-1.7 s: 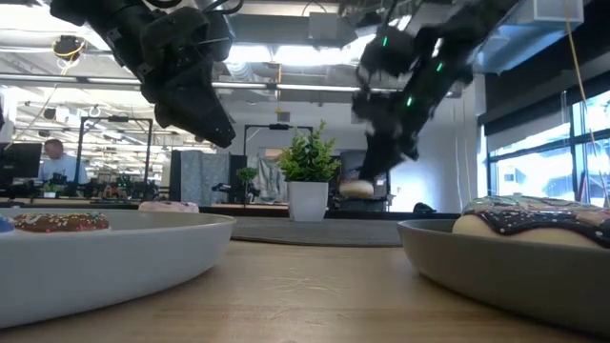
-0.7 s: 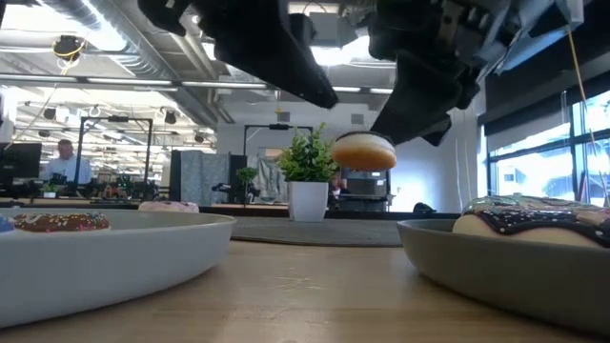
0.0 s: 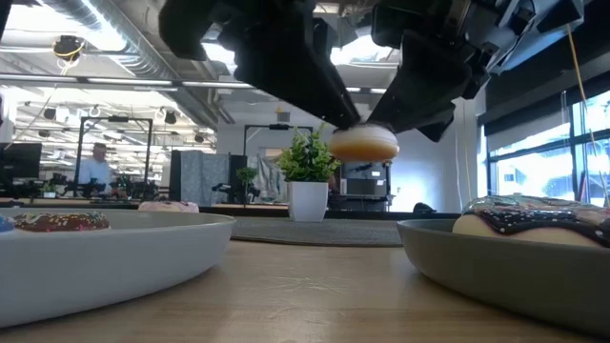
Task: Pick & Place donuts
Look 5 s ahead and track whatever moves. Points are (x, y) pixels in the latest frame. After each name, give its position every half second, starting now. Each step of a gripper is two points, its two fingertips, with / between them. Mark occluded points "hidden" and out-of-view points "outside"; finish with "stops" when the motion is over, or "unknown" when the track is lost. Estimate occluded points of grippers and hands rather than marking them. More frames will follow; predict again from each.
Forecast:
small chocolate-frosted donut: (363, 142) (359, 140) (358, 138) (339, 138) (267, 154) (168, 180) (88, 202) (83, 204) (84, 207) (82, 225) (81, 235)
robot's left gripper: (356, 124)/(351, 127) (349, 130)/(343, 134) (347, 132)/(345, 133) (337, 137)/(337, 137) (207, 89)/(207, 89) (77, 137)/(77, 137) (83, 187)/(83, 187) (73, 193)/(72, 193) (76, 192)/(76, 192) (86, 190)/(64, 197) (160, 75)/(148, 76)
robot's right gripper: (366, 133)/(366, 134) (361, 128)/(361, 128) (359, 126)/(359, 126) (361, 118)/(360, 128) (408, 67)/(410, 81) (408, 54)/(412, 71) (407, 51)/(410, 68) (408, 52)/(411, 69) (410, 54)/(413, 71) stops

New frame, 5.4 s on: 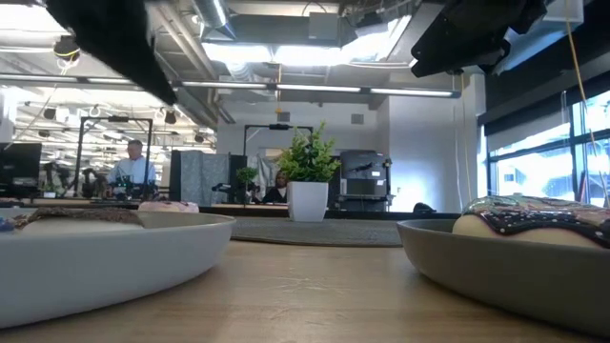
large pink-frosted donut: (169, 211) (169, 211) (180, 199) (191, 187) (218, 173) (268, 156) (319, 140) (333, 130) (337, 122) (342, 113) (447, 91)
robot's left gripper: (177, 103)/(176, 102) (154, 164)/(160, 167) (167, 201)/(168, 207) (167, 212)/(166, 213) (216, 148)/(216, 148) (290, 126)/(290, 126) (321, 128)/(321, 128) (323, 125)/(323, 125) (336, 104)/(336, 104) (339, 99)/(340, 99) (326, 90)/(326, 90)
robot's right gripper: (414, 55)/(415, 72) (406, 65)/(407, 78) (398, 76)/(401, 86) (399, 76)/(401, 87) (397, 77)/(400, 88) (347, 78)/(353, 92) (341, 91)/(350, 113) (339, 97)/(348, 117) (341, 100)/(346, 115) (344, 107)/(346, 112) (345, 109)/(346, 112)

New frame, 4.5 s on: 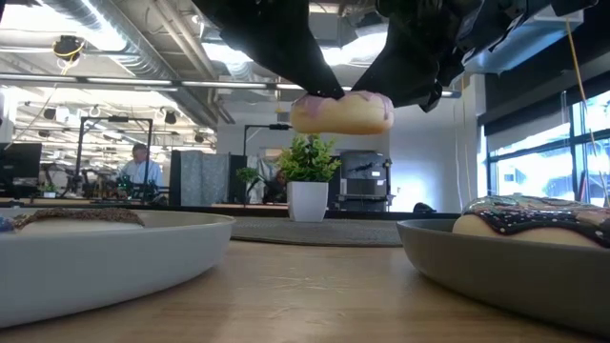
large pink-frosted donut: (342, 113) (447, 91) (551, 69) (571, 144) (573, 163) (571, 174) stops
robot's left gripper: (339, 99)/(340, 99) (326, 90)/(326, 90) (281, 64)/(283, 58) (290, 66)/(294, 61) (290, 66)/(293, 61) (288, 69)/(289, 61) (263, 77)/(262, 73) (293, 51)/(281, 36) (223, 78)/(209, 68) (181, 74)/(175, 67) (158, 57)/(146, 43)
robot's right gripper: (344, 107)/(346, 112) (345, 109)/(346, 112) (510, 23)/(498, 36) (571, 125)/(557, 132) (575, 137)/(555, 146) (569, 120)/(526, 144) (571, 36)/(525, 75) outside/(494, 44) (467, 26)/(451, 54) (428, 44)/(417, 70) (472, 53)/(456, 77)

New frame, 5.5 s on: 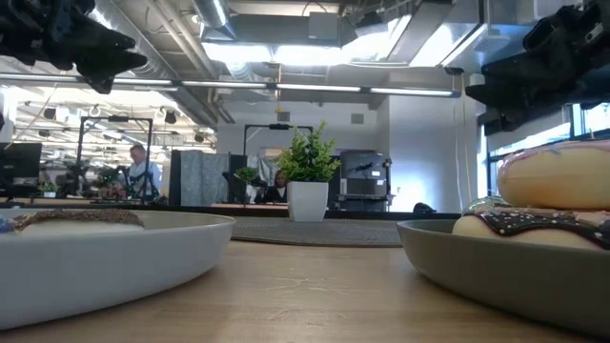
robot's left gripper: (145, 60)/(134, 46) (144, 56)/(131, 40) (153, 78)/(141, 64) (157, 79)/(145, 66) stops
robot's right gripper: (480, 71)/(465, 91) (481, 64)/(465, 84) (477, 76)/(463, 96) (481, 76)/(465, 94) (475, 79)/(464, 96) (473, 88)/(466, 104) stops

